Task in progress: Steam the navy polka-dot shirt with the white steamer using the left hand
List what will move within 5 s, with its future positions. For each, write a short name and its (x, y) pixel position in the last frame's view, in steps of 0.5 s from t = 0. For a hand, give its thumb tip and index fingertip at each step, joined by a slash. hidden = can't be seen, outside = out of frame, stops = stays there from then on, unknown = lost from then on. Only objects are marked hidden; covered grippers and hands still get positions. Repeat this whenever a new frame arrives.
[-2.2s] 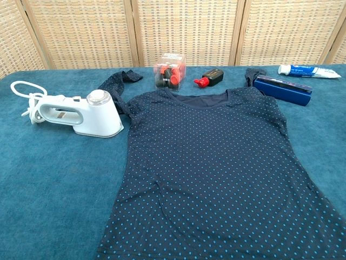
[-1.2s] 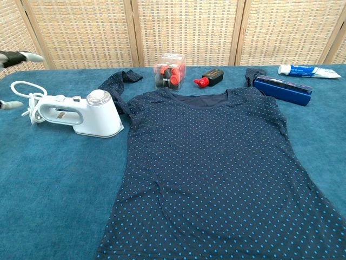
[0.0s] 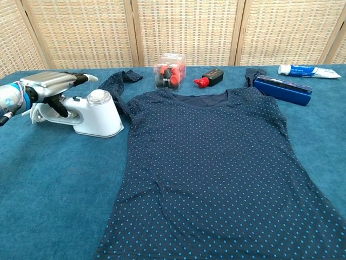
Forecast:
white handheld steamer: (84, 113) (87, 111) (90, 106) (91, 98) (106, 92) (151, 101) (206, 122) (232, 148) (232, 159) (217, 177) (195, 179)
left robot hand: (77, 114)/(98, 80) (80, 111)/(94, 90) (80, 105)/(90, 92) (79, 97)/(90, 81) (94, 90)/(107, 73) (138, 98)/(150, 81) (191, 119)/(202, 102) (216, 143)/(227, 128) (215, 153)/(228, 139) (199, 164)/(218, 154) (178, 165)/(198, 156)

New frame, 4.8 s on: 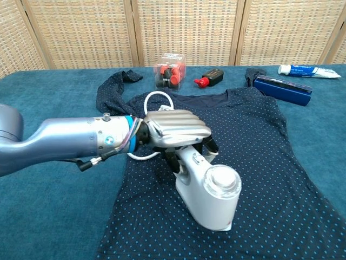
white handheld steamer: (203, 185) (186, 172) (174, 161) (183, 187) (185, 199) (167, 179) (152, 177) (147, 189) (147, 184) (150, 177) (159, 197)
left robot hand: (184, 171)/(207, 162) (171, 158)/(187, 150) (160, 148)/(173, 139) (167, 169)/(184, 161) (168, 177)/(187, 171) (153, 161)/(169, 153) (138, 160)/(154, 152) (131, 170)/(148, 163) (132, 165)/(148, 158) (135, 161)/(150, 151) (142, 177)/(159, 169)

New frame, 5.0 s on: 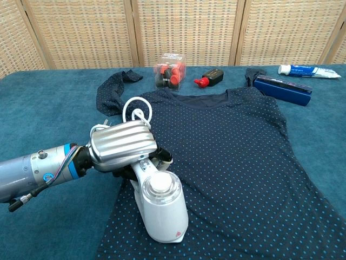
white handheld steamer: (160, 199) (156, 192) (143, 176) (152, 194) (156, 186) (125, 110) (56, 67) (36, 91) (44, 109) (41, 120) (35, 131)
left robot hand: (142, 178)/(160, 171) (140, 173)/(157, 165) (128, 160)/(142, 151) (134, 174)/(151, 166) (138, 167)/(154, 158) (108, 105)/(120, 91) (43, 65)/(49, 50) (21, 89)/(28, 76) (32, 109)/(39, 97) (30, 121)/(41, 105) (20, 131)/(49, 103)

